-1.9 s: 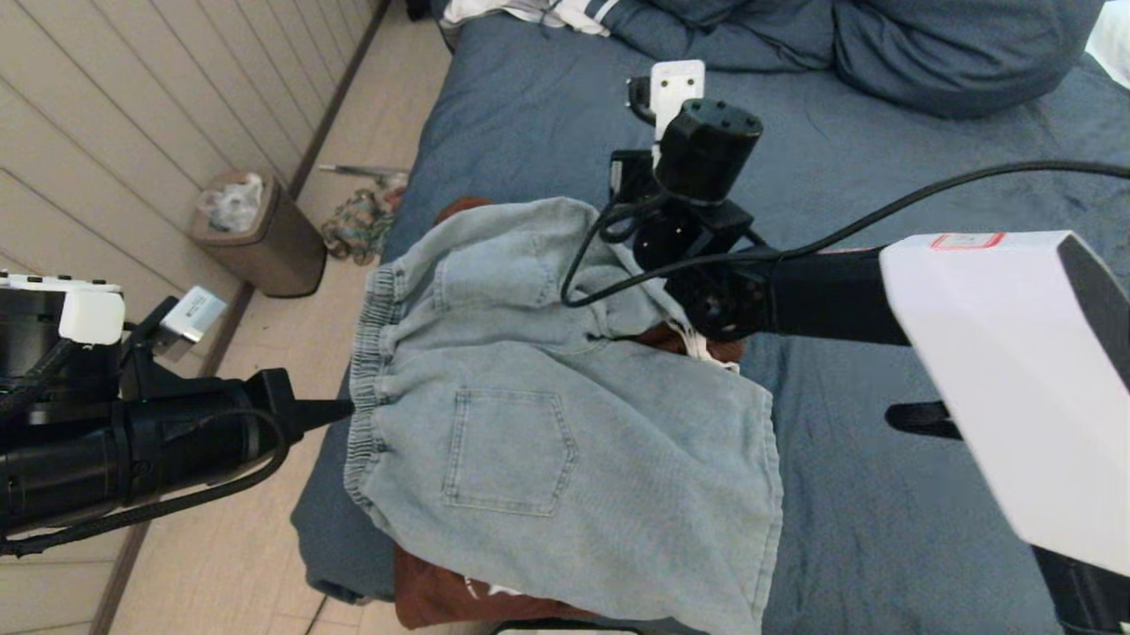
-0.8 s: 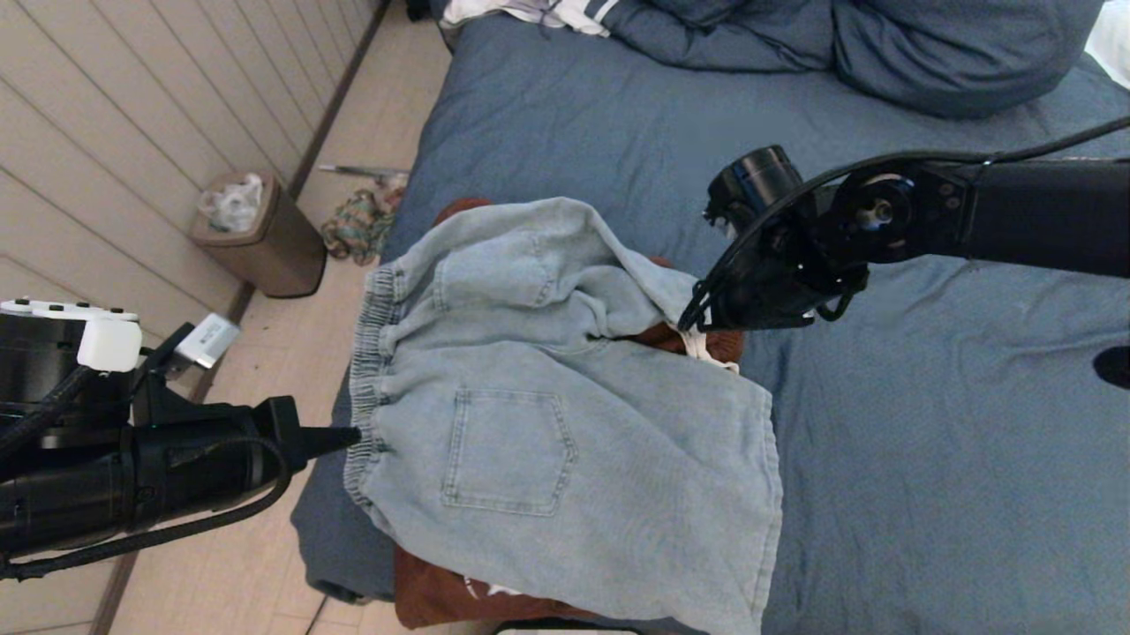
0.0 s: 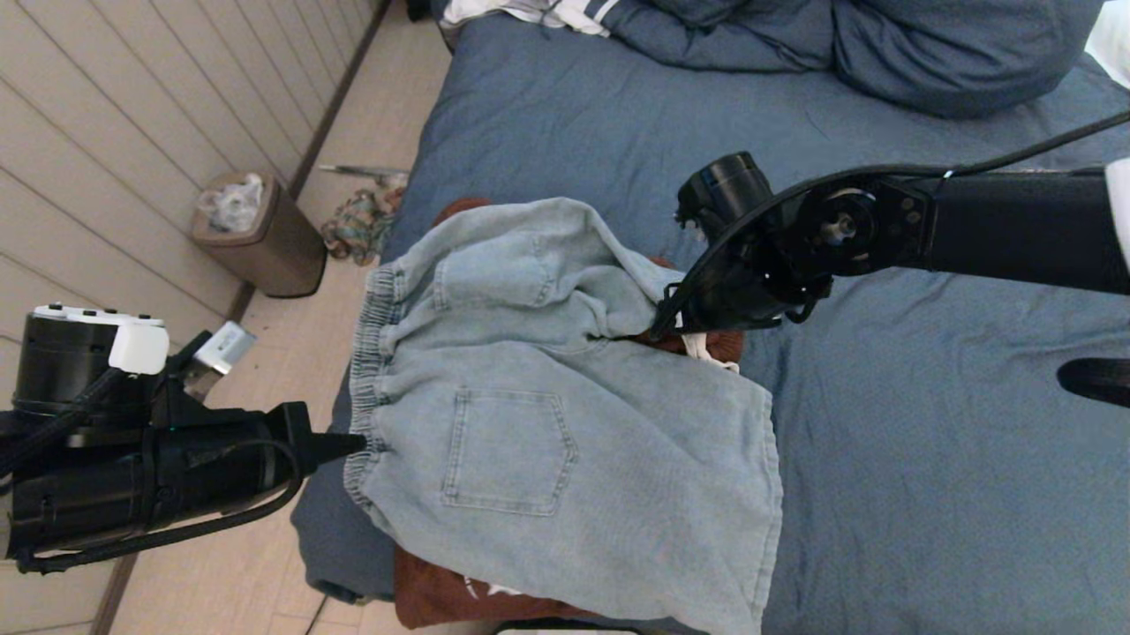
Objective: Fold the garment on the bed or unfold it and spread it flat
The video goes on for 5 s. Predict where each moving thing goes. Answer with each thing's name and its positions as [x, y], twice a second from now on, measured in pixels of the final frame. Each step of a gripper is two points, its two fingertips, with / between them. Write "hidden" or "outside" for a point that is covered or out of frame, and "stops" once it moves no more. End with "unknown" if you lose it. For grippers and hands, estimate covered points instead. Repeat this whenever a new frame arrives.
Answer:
robot's left gripper: [359, 441]/[360, 441] [363, 444]/[365, 444] [368, 449]/[369, 448] [371, 452]/[372, 451] [371, 455]/[372, 454] [370, 454]/[371, 453] [383, 466]/[384, 465] [388, 476]/[390, 475] [420, 391]/[422, 391] [458, 340]/[459, 339] [476, 342]/[477, 342]
robot's right gripper: [655, 324]/[727, 317] [669, 310]/[700, 307] [700, 228]/[705, 228] [755, 187]/[760, 188] [752, 181]/[761, 182] [725, 185]/[782, 187] [704, 242]/[765, 245] [718, 287]/[721, 287] [708, 293]/[710, 293] [677, 298]/[679, 299] [679, 285]/[681, 286]

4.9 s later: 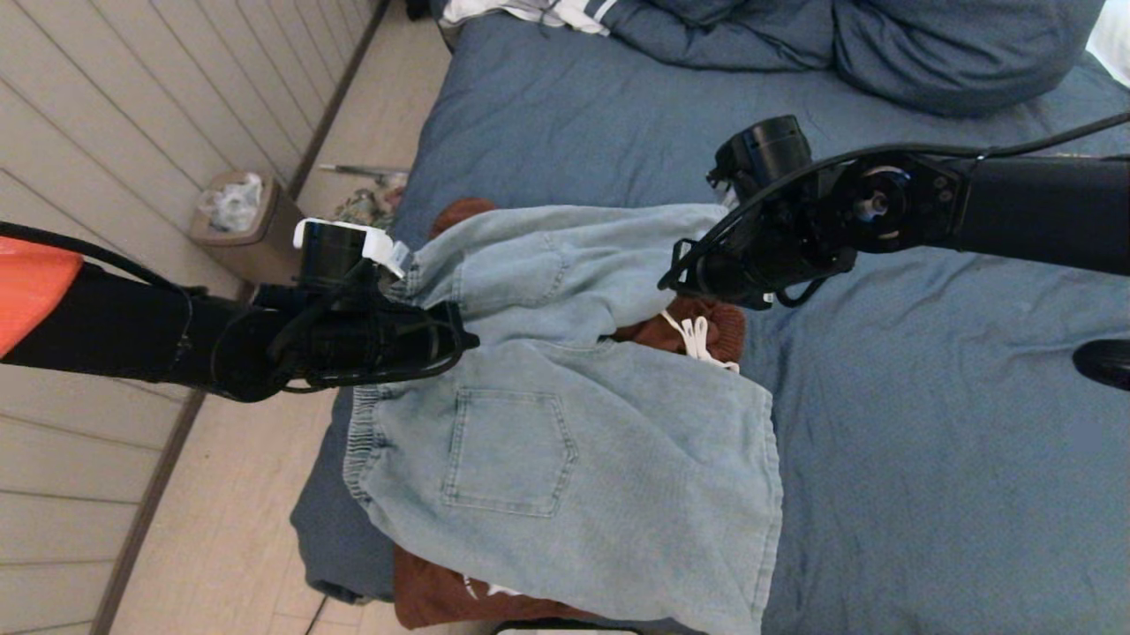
robot's left gripper: [474, 341]/[475, 340] [476, 355]/[477, 354] [454, 360]/[455, 360] [444, 357]/[445, 357] [443, 359]/[444, 359] [442, 363]/[444, 362] [442, 360]/[443, 360] [441, 361]/[442, 360] [439, 357]/[440, 356] [404, 285]/[406, 284] [431, 245]/[432, 244]
robot's right gripper: [678, 290]/[681, 290] [666, 295]/[673, 297] [630, 289]/[675, 301] [621, 287]/[673, 301] [646, 291]/[649, 292] [672, 261]/[676, 262] [707, 321]/[711, 322] [689, 349]/[722, 349] [696, 306]/[761, 313] [766, 248]/[801, 257] [769, 251]/[772, 252]

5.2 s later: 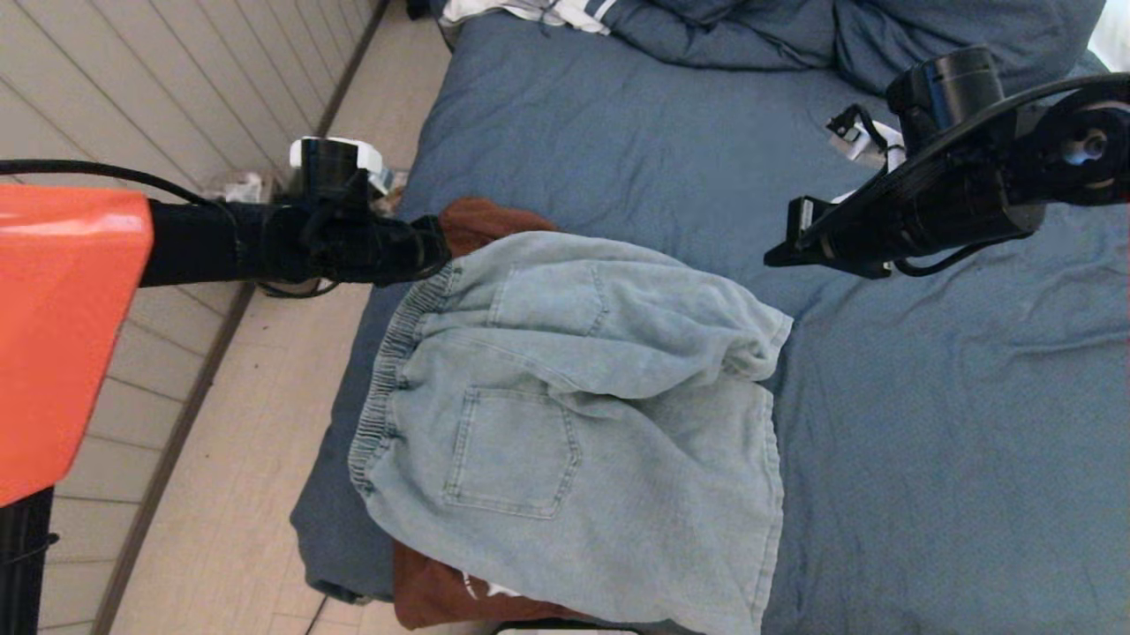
light blue denim shorts: [577, 429] [577, 429] [577, 429] [577, 429] [577, 427] [575, 423] [573, 418] [569, 414] stops
robot's left gripper: [445, 253]/[446, 253] [452, 262]/[454, 262] [440, 263]/[473, 252] [432, 267]/[484, 260] [431, 271]/[488, 274] [448, 263]/[457, 263] [427, 219]/[431, 218] [408, 217]/[412, 216] [383, 207]/[387, 206] [368, 209]/[384, 206] [342, 203]/[395, 196]

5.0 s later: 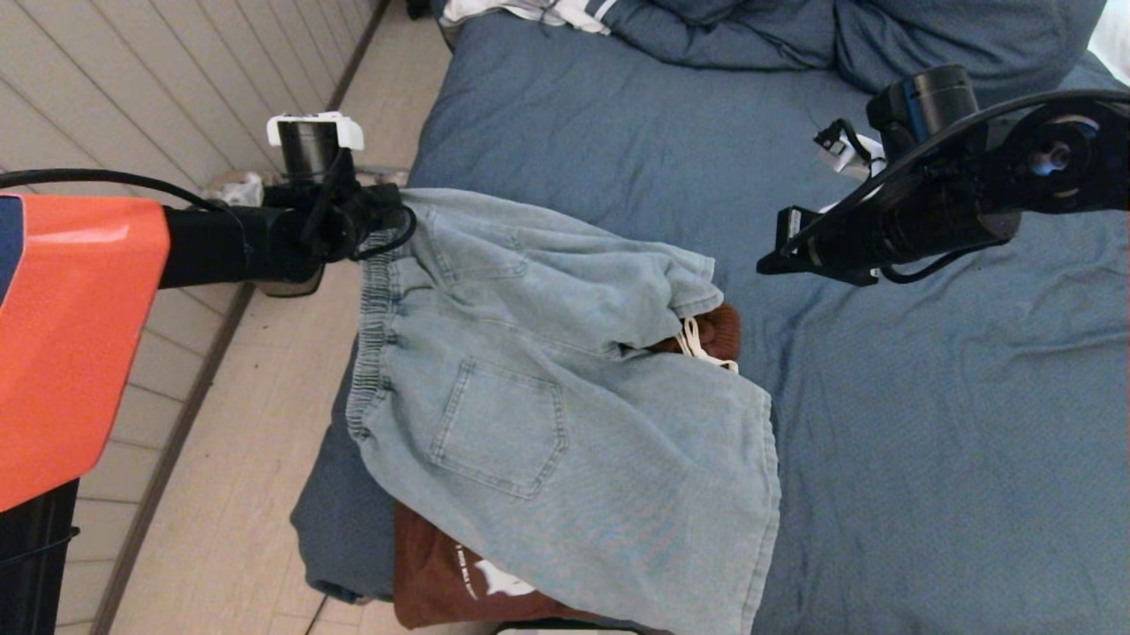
robot's left gripper: [342, 203]/[395, 196] [333, 208]/[401, 201] [351, 215]/[408, 208] [406, 282]/[407, 281] [435, 367]/[436, 367] [442, 378]/[443, 378] [445, 386]/[447, 386] [456, 392]/[458, 391] [456, 394]/[458, 394] [451, 398]/[452, 398] [452, 402]/[453, 401]
robot's right gripper: [759, 267]/[761, 268] [760, 266]/[762, 267] [759, 269]/[761, 269] [730, 290]/[732, 290] [701, 304]/[719, 307] [666, 316]/[716, 322] [629, 292]/[684, 308] [601, 274]/[660, 294] [584, 261]/[634, 303] [597, 216]/[641, 278] [659, 185]/[694, 255]

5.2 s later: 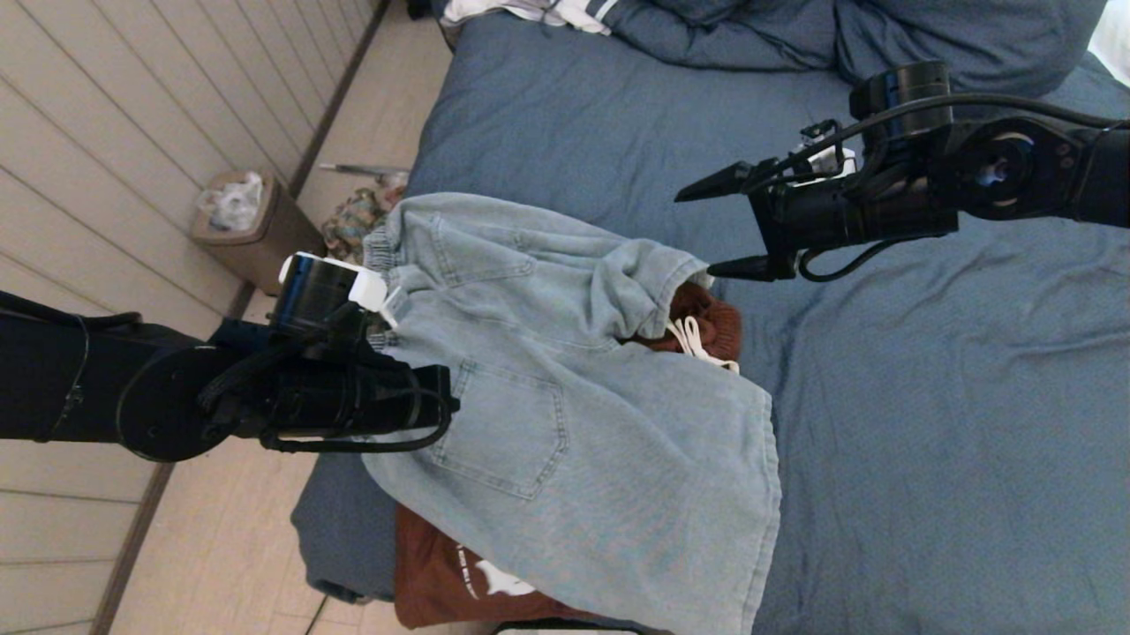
robot's left gripper: [453, 403]/[455, 403] [455, 405]/[457, 405] [459, 409]/[460, 408] [462, 412]/[463, 412] [462, 413]/[463, 413] [467, 419]/[468, 419] [471, 422]/[472, 422] stops
robot's right gripper: [677, 197]/[712, 267] [703, 220]/[740, 289] [658, 325]/[721, 349] [640, 303]/[702, 323] [603, 293]/[666, 312] [596, 321]/[659, 338] [610, 302]/[673, 321] [589, 301]/[650, 320] [602, 315]/[634, 325] [640, 307]/[642, 308] [655, 314]/[658, 315]

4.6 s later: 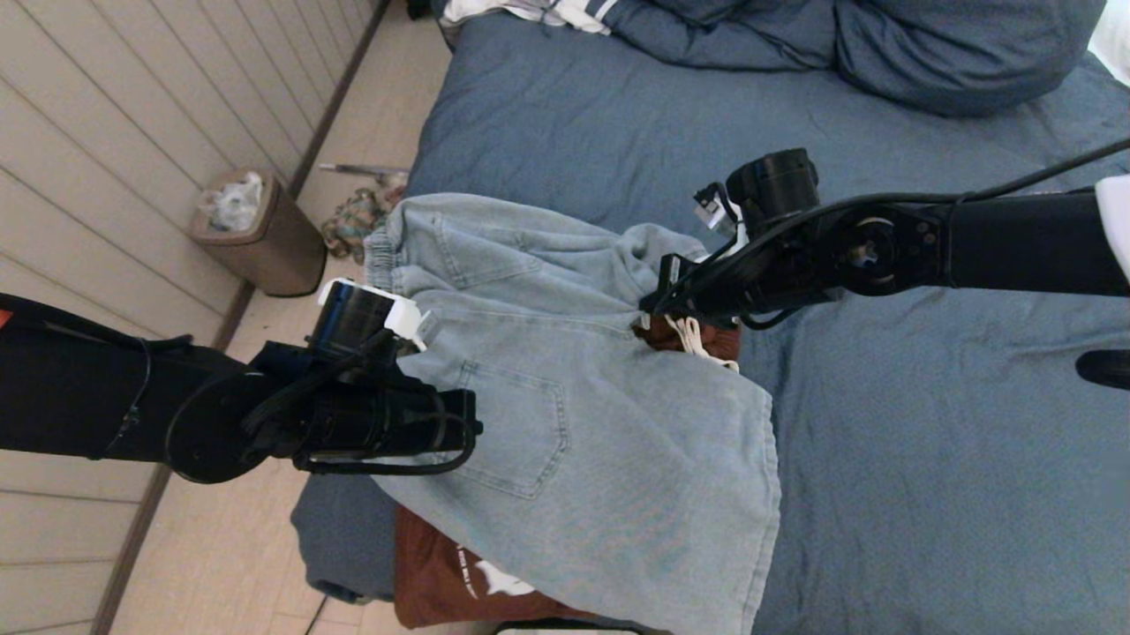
robot's right gripper: [640, 305]/[643, 306] [663, 324]/[666, 325] [674, 349]/[682, 350] [666, 329]/[711, 339] [667, 342]/[727, 355] [681, 355]/[747, 365] [691, 346]/[760, 336] [664, 354]/[729, 331] [652, 346]/[712, 316] [647, 337]/[706, 303] [609, 318]/[668, 285]

